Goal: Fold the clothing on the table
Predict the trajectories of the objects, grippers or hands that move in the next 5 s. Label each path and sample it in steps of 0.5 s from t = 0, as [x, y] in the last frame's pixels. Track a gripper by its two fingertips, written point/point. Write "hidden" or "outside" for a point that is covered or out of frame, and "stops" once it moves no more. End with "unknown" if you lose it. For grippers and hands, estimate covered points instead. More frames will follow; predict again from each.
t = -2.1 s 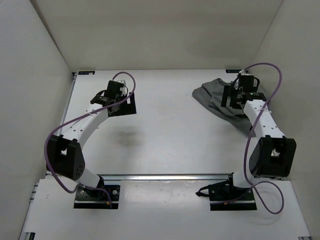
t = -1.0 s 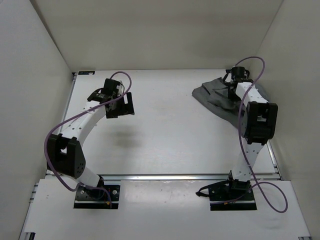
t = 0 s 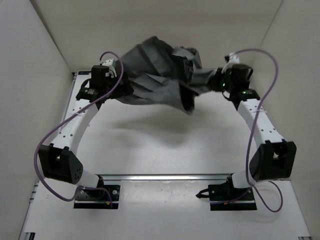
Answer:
gray pleated skirt: [161, 76] [174, 117] [175, 119] [172, 119] [166, 122] [156, 126] [152, 127] [150, 128] [150, 128] [150, 127] [152, 125]
robot's left gripper: [117, 94]/[133, 90] [133, 119]/[149, 117] [156, 129]/[172, 127] [162, 135]/[174, 132] [157, 140]/[157, 140] [141, 145]/[141, 145] [134, 144]/[134, 144] [134, 145]/[134, 145] [133, 144]/[133, 144] [134, 146]/[134, 146] [130, 139]/[141, 139]
robot's right gripper: [208, 83]/[208, 83] [200, 121]/[200, 121] [203, 118]/[208, 119] [199, 127]/[212, 128] [193, 132]/[206, 132] [186, 115]/[188, 115] [211, 119]/[212, 120] [173, 105]/[185, 100] [157, 125]/[165, 114] [174, 110]/[174, 110] [202, 112]/[215, 114]

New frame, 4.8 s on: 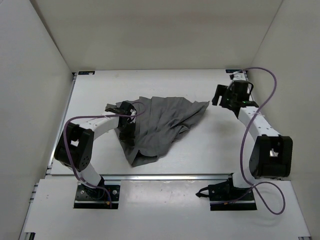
gray pleated skirt: [153, 125] [151, 125] [150, 125] [150, 125] [154, 117] [160, 108] [162, 106] [161, 106] [160, 110] [158, 111] [158, 111]
robot's left gripper: [133, 145]/[134, 145] [126, 136]/[140, 133] [125, 162]/[137, 155] [131, 159]/[135, 154] [133, 139]/[134, 139] [140, 113]/[140, 112] [142, 99]/[142, 99] [139, 104]/[140, 103] [135, 116]/[136, 115] [136, 118]/[137, 118] [136, 121]/[136, 120]
robot's right gripper: [211, 100]/[223, 102] [189, 124]/[201, 122] [179, 135]/[189, 132] [174, 132]/[182, 130] [179, 137]/[188, 134] [166, 143]/[175, 136] [152, 122]/[161, 117] [166, 108]/[166, 108] [189, 93]/[193, 93] [172, 124]/[181, 120] [162, 132]/[174, 126]

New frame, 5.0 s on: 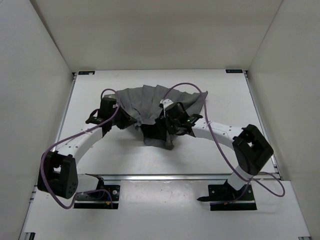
gray pleated skirt: [158, 111] [159, 113] [161, 118] [160, 120] [160, 121] [161, 117] [169, 92] [167, 87] [171, 106] [177, 64] [177, 64]
robot's left gripper: [136, 121]/[136, 120] [135, 124]/[135, 124] [137, 142]/[138, 142] [137, 151]/[138, 150] [137, 151]/[138, 151] [137, 151]/[138, 150] [148, 97]/[149, 97] [138, 87]/[139, 87] [137, 121]/[138, 120] [137, 64]/[138, 64] [135, 142]/[136, 142]
robot's right gripper: [161, 132]/[173, 126] [193, 126]/[193, 126] [197, 128]/[207, 127] [187, 142]/[196, 145] [188, 137]/[196, 142] [191, 139]/[191, 139] [203, 81]/[203, 81] [203, 92]/[203, 92] [197, 119]/[197, 119] [217, 64]/[217, 64] [199, 143]/[199, 143]

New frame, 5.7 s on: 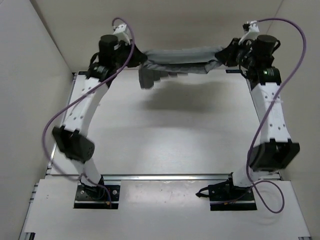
gray pleated skirt: [178, 64] [175, 88] [171, 112] [170, 118] [169, 121] [169, 114] [177, 90] [168, 123] [166, 119] stops
robot's left gripper: [143, 57]/[144, 57] [139, 137]/[140, 137] [140, 126]/[141, 126] [142, 99]/[143, 99] [135, 117]/[136, 117] [146, 99]/[147, 99] [143, 103]/[144, 103] [138, 117]/[139, 117] [126, 107]/[140, 104] [124, 105]/[133, 104] [135, 118]/[135, 118]
robot's right gripper: [218, 54]/[218, 54] [202, 137]/[202, 137] [201, 123]/[201, 123] [206, 98]/[206, 98] [204, 122]/[204, 122] [203, 95]/[203, 95] [209, 101]/[209, 101] [202, 120]/[202, 120] [201, 102]/[211, 107] [197, 115]/[199, 115] [188, 115]/[188, 115]

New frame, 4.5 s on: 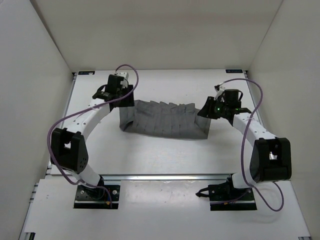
gray pleated skirt: [166, 119] [166, 119] [166, 119] [166, 119] [166, 119] [165, 119] [165, 119] [170, 116] [171, 112] [166, 111] [164, 113]
robot's left gripper: [123, 103]/[134, 103] [134, 118]/[134, 118] [134, 123]/[134, 123] [123, 116]/[137, 115] [121, 123]/[135, 122] [120, 126]/[135, 125] [121, 126]/[135, 125] [136, 129]/[136, 129] [157, 130]/[157, 130] [158, 129]/[159, 129] [154, 129]/[155, 129]
robot's right gripper: [198, 113]/[200, 114] [188, 115]/[188, 115] [196, 120]/[197, 120] [197, 119]/[210, 121] [197, 128]/[210, 131] [192, 122]/[203, 125] [192, 124]/[194, 124] [194, 120]/[194, 120] [184, 101]/[184, 101] [162, 109]/[162, 109] [151, 113]/[158, 115]

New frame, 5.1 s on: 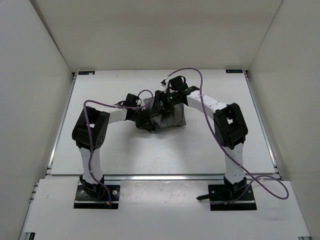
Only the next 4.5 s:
gray pleated skirt: [163, 113] [162, 112] [160, 112] [160, 112] [158, 112] [156, 112] stops
robot's left gripper: [154, 129]/[154, 129] [140, 119]/[143, 117] [153, 112]/[156, 110] [152, 106]/[164, 106] [154, 110]/[154, 110] [121, 112]/[135, 106] [143, 101]/[145, 100] [147, 126]/[147, 126] [134, 106]/[148, 104] [112, 121]/[128, 119]
robot's right gripper: [151, 113]/[158, 115] [168, 96]/[170, 96] [171, 112]/[171, 112] [171, 115]/[171, 115] [172, 116]/[172, 116] [173, 116]/[173, 116] [173, 116]/[173, 116] [171, 110]/[171, 110] [172, 97]/[177, 97] [195, 113]/[201, 113]

